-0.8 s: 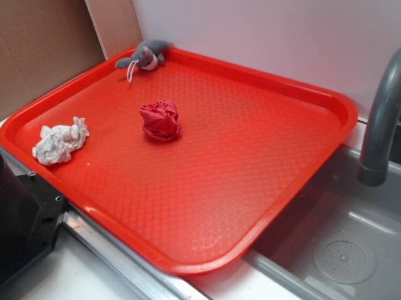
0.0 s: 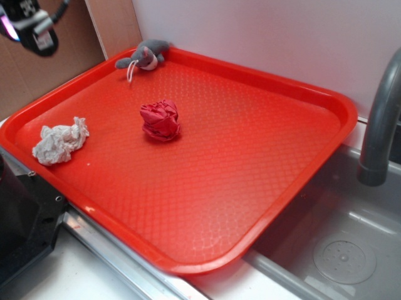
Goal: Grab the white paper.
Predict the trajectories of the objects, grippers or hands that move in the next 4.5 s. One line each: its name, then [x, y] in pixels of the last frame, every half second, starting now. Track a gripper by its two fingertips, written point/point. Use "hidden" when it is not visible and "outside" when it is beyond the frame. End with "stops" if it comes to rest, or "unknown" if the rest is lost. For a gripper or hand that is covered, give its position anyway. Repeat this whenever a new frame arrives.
crumpled white paper: [61, 142] [61, 142] [61, 142] [61, 142] [61, 142] [61, 142] [61, 142] [60, 142] [58, 140] [43, 101]
robot's right gripper: [27, 36]/[52, 47] [36, 126]/[54, 143] [28, 142]/[47, 164] [28, 140]/[42, 165] [18, 140]/[28, 164] [23, 142]/[34, 165] [23, 141]/[34, 165] [57, 132]/[70, 153] [72, 137]/[81, 151] [56, 98]/[63, 106]

